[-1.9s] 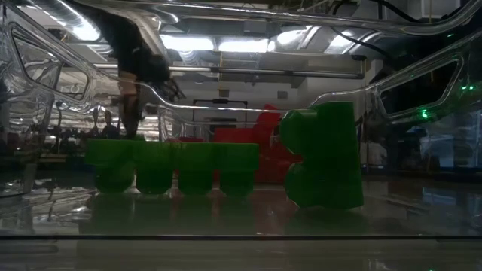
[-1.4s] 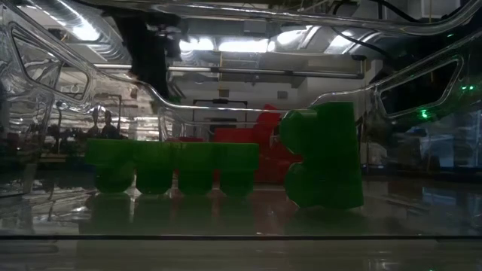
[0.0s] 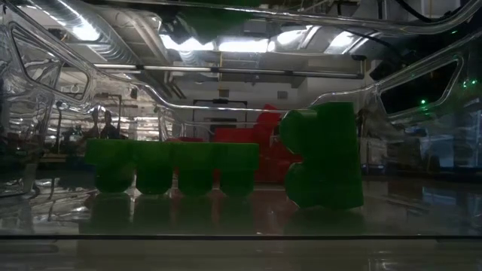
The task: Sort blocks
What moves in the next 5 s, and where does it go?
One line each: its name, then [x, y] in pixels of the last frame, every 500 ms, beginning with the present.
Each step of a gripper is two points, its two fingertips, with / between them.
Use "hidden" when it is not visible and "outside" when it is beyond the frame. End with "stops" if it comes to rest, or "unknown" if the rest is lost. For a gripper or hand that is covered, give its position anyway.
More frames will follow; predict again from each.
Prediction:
green two-stud block: [324, 157] [348, 157] [363, 158] stops
green two-stud block: [217, 12] [200, 121] [176, 184] stops
robot's left gripper: [221, 14]/[216, 1] [240, 36]/[235, 9] [208, 61]/[212, 40] [185, 89]/[193, 89] [132, 114]/[146, 118] [108, 137]/[121, 144] [102, 152]/[113, 161] [101, 154]/[110, 161] [100, 145]/[107, 152] [98, 147]/[99, 149] [100, 154]/[100, 154]

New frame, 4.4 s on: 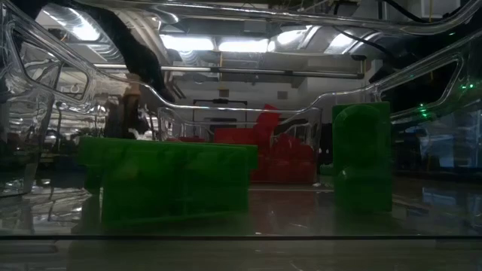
robot's left gripper: [99, 143]/[101, 147] [97, 154]/[97, 154] [113, 155]/[113, 155] [126, 142]/[126, 142] [135, 126]/[144, 128] [121, 144]/[138, 147] [119, 156]/[137, 159] [119, 164]/[136, 167] [129, 163]/[137, 164] [136, 144]/[144, 145] [178, 86]/[182, 81]

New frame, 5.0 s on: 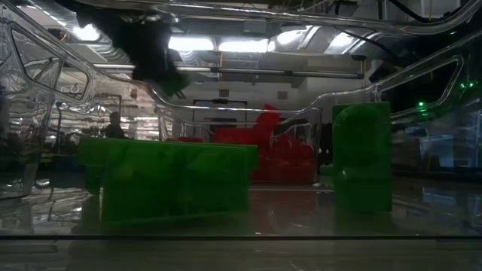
green two-stud block: [175, 183] [175, 183] [175, 183] [171, 183] [150, 181] [141, 180] stops
green two-stud block: [170, 80] [195, 63] [221, 46] [249, 51] [287, 142] [303, 178] stops
clear plastic bin: [240, 147] [240, 147] [240, 147] [240, 147] [240, 147] [237, 147] [233, 147] [226, 147] stops
pile of red blocks: [255, 151] [255, 151] [255, 151] [255, 151] [255, 151] [252, 151] [249, 151] [238, 152] stops
robot's left gripper: [178, 86]/[182, 81] [213, 17]/outside [246, 22]/outside [254, 54]/[248, 1] [254, 57]/[252, 18] [242, 83]/[247, 83] [217, 128]/[221, 134] [214, 144]/[214, 152] [218, 129]/[222, 131] [214, 141]/[216, 144] [222, 135]/[223, 138]
robot's right gripper: [341, 128]/[350, 117] [340, 127]/[350, 117] [337, 125]/[346, 116] [335, 121]/[342, 114] [335, 121]/[342, 113] [337, 122]/[346, 112] [349, 124]/[361, 109] [347, 130]/[357, 116] stops

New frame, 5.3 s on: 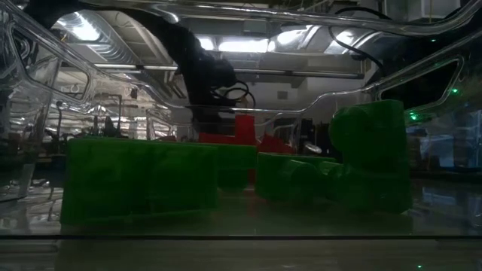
clear plastic bin: [224, 147] [216, 147] [216, 147] [216, 147] [216, 147] [190, 147] [146, 147] [131, 148] stops
pile of red blocks: [236, 153] [230, 153] [230, 153] [230, 153] [230, 153] [206, 153] [158, 152] [142, 151] stops
robot's left gripper: [212, 144]/[214, 149] [206, 146]/[205, 151] [217, 98]/[220, 99] [221, 103]/[221, 100] [189, 128]/[190, 126] [149, 136]/[147, 135] [76, 127]/[66, 129] [181, 83]/[186, 75] [222, 120]/[230, 122] [212, 145]/[215, 152] [210, 147]/[209, 153]
robot's right gripper: [345, 130]/[356, 116] [345, 130]/[356, 116] [346, 130]/[356, 116] [341, 132]/[349, 118] [337, 133]/[344, 119] [339, 136]/[344, 122] [341, 139]/[345, 124] stops

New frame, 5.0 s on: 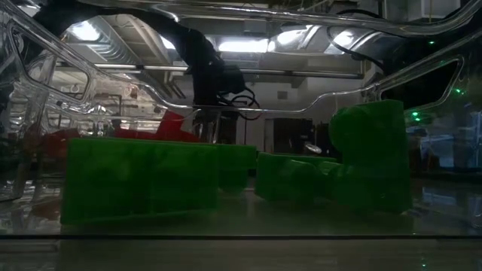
clear plastic bin: [131, 148] [131, 148] [131, 148] [174, 126] [182, 128] [179, 135] stops
pile of red blocks: [142, 151] [142, 151] [142, 151] [184, 137] [198, 142] [203, 151] stops
robot's left gripper: [210, 147]/[209, 153] [227, 118]/[231, 121] [225, 142]/[231, 146] [218, 152]/[223, 156] [219, 152]/[224, 155] [221, 142]/[226, 146] [214, 141]/[215, 147] [209, 144]/[207, 151] [212, 87]/[216, 89] [201, 78]/[207, 74] [198, 79]/[202, 75]
robot's right gripper: [342, 139]/[348, 124] [343, 141]/[349, 127] [344, 143]/[349, 128] [344, 143]/[350, 128] [345, 143]/[350, 128] [345, 143]/[350, 128] [345, 143]/[350, 128] [345, 142]/[351, 128] [348, 143]/[353, 125] [337, 137]/[340, 122] [325, 103]/[329, 89]

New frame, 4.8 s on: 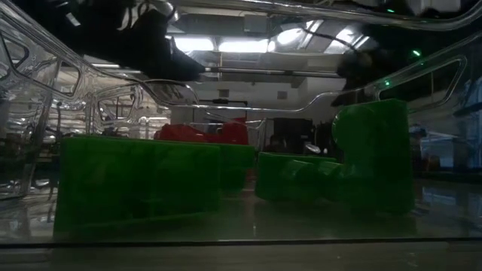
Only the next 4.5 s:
green block: hidden hidden hidden hidden hidden hidden hidden [312, 65] [324, 28] [313, 49]
robot's left gripper: [200, 76]/[205, 71] [197, 83]/[200, 81] [196, 88]/[199, 85] [195, 90]/[198, 87] [195, 89]/[199, 86] [195, 89]/[199, 86] [196, 88]/[199, 85] [197, 82]/[201, 79] stops
robot's right gripper: [327, 117]/[330, 100] [312, 114]/[314, 104] [355, 146]/[350, 140] [367, 160]/[358, 153] [360, 173]/[351, 167] [350, 169]/[348, 167] [353, 144]/[349, 142] [323, 62]/[314, 65] [354, 11]/[331, 26] [354, 29]/[312, 59]

